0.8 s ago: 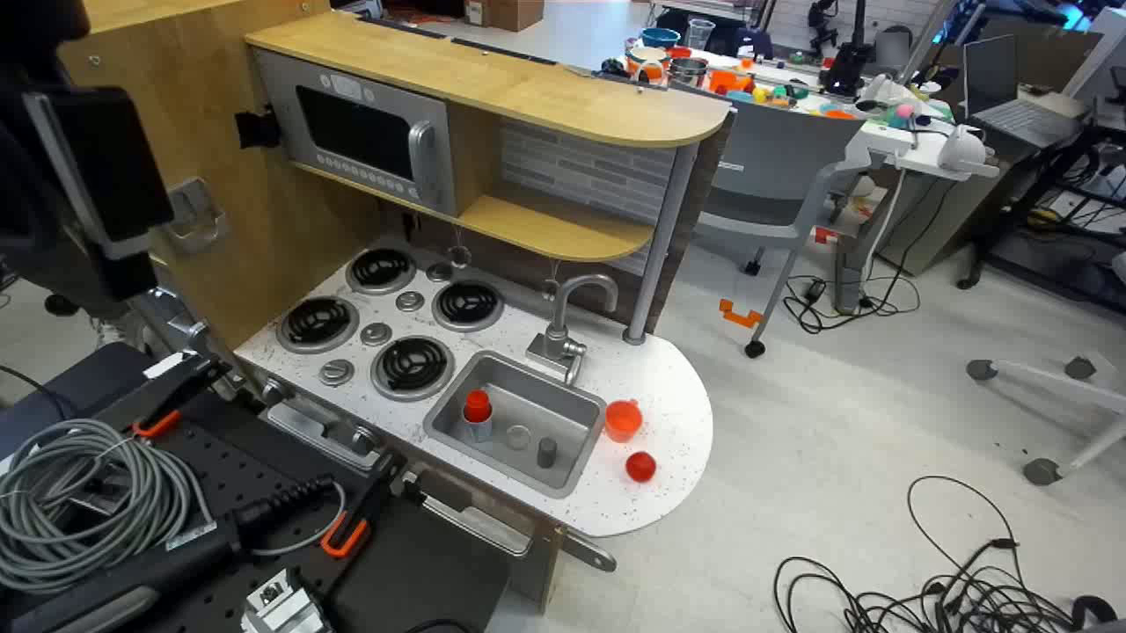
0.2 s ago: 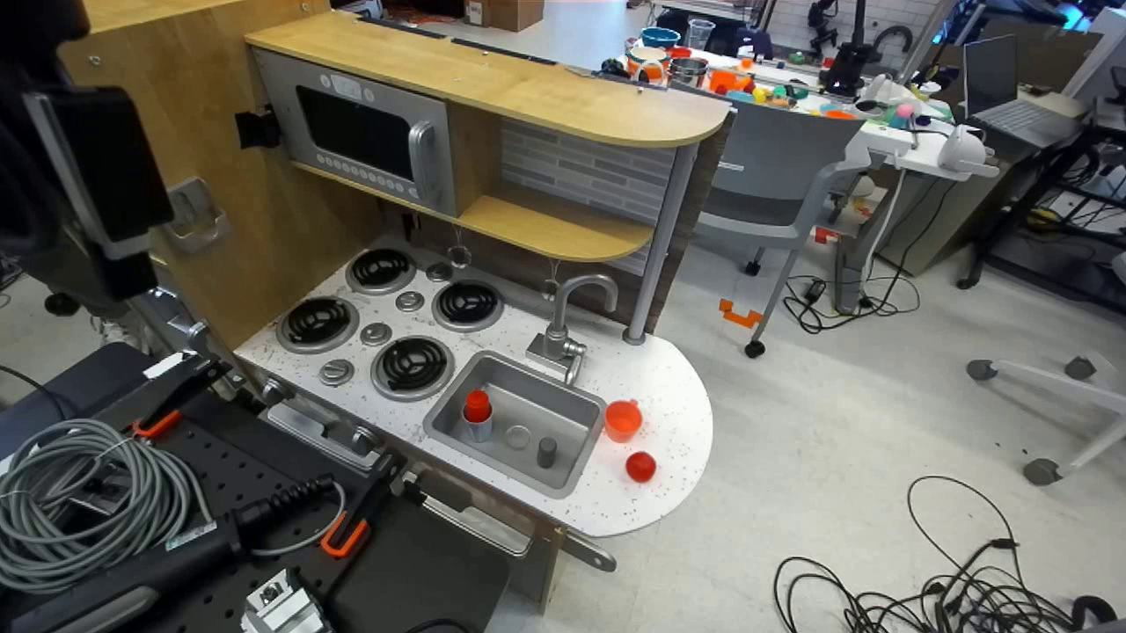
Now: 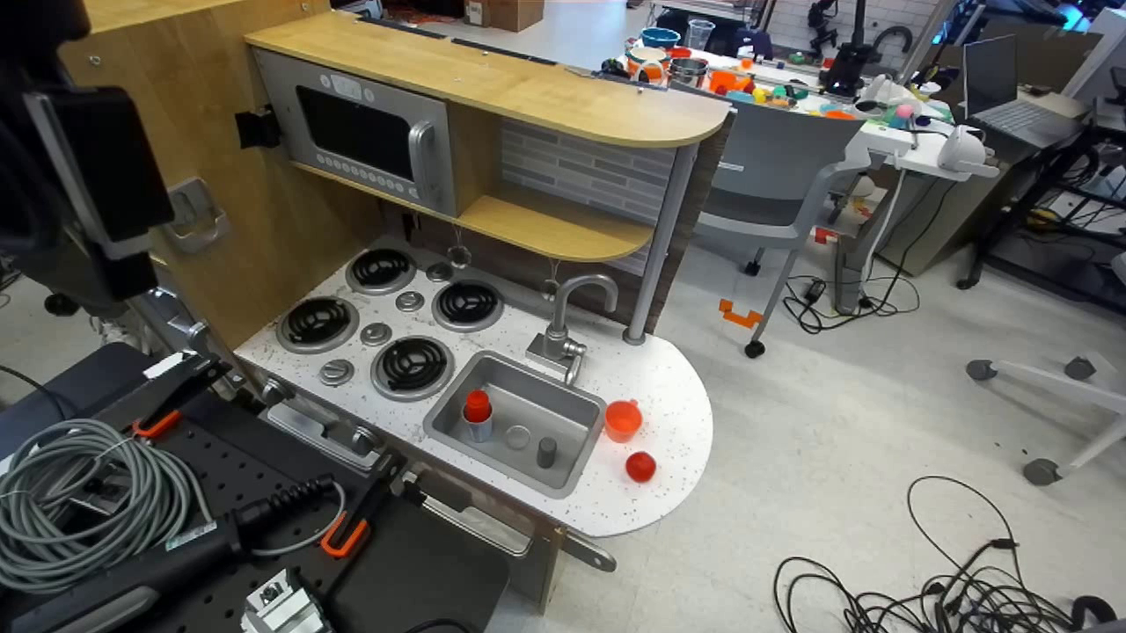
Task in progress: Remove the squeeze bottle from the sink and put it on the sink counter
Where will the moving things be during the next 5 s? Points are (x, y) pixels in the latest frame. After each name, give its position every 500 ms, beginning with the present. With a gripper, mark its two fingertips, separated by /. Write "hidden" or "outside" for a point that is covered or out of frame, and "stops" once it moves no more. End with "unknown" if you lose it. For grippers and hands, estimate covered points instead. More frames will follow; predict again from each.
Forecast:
gripper: (135, 293)/(32, 242) (149, 299)/(47, 249) (312, 345)/(231, 306) (419, 381)/(350, 352) (479, 397)/(416, 374) (503, 411)/(445, 391) (509, 414)/(454, 397) (512, 411)/(459, 397) (509, 407)/(456, 395) (510, 398)/(459, 388) (501, 404)/(471, 397)

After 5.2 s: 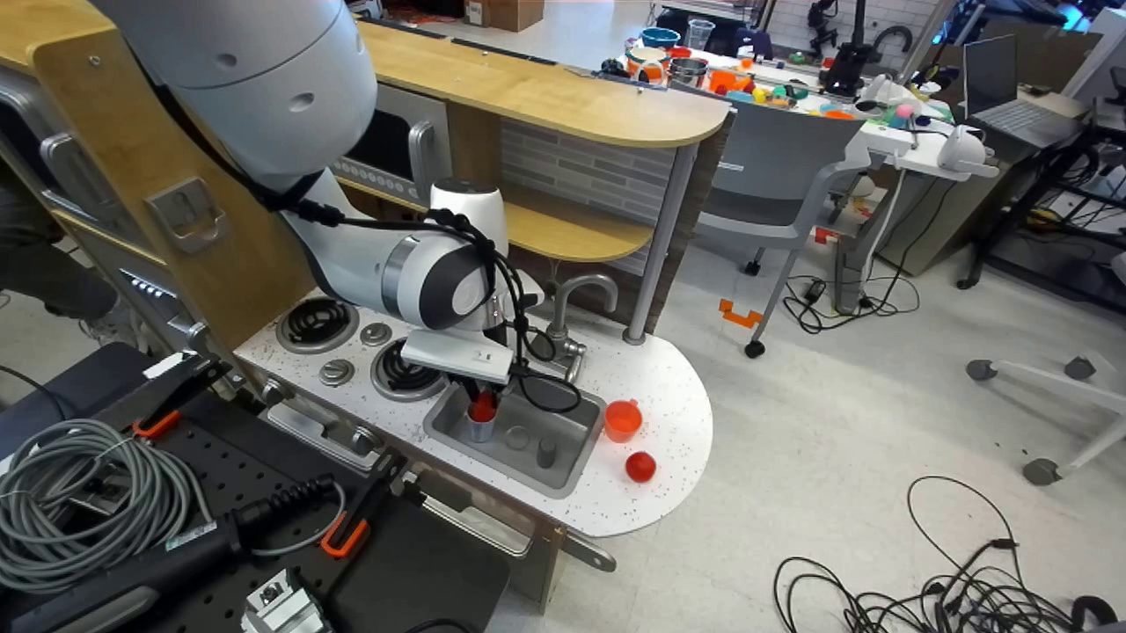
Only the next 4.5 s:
red squeeze bottle: (482, 415) (482, 415) (476, 404) (502, 388) (560, 411) (600, 452) (625, 477) (613, 474) stops
gripper: (497, 402)/(478, 398) (497, 402)/(478, 398) (488, 393)/(468, 389) (508, 373)/(486, 368) (571, 398)/(548, 391) (610, 443)/(587, 432) (639, 471)/(615, 457) (626, 467)/(605, 454) (620, 457)/(599, 444) (625, 443)/(574, 418)

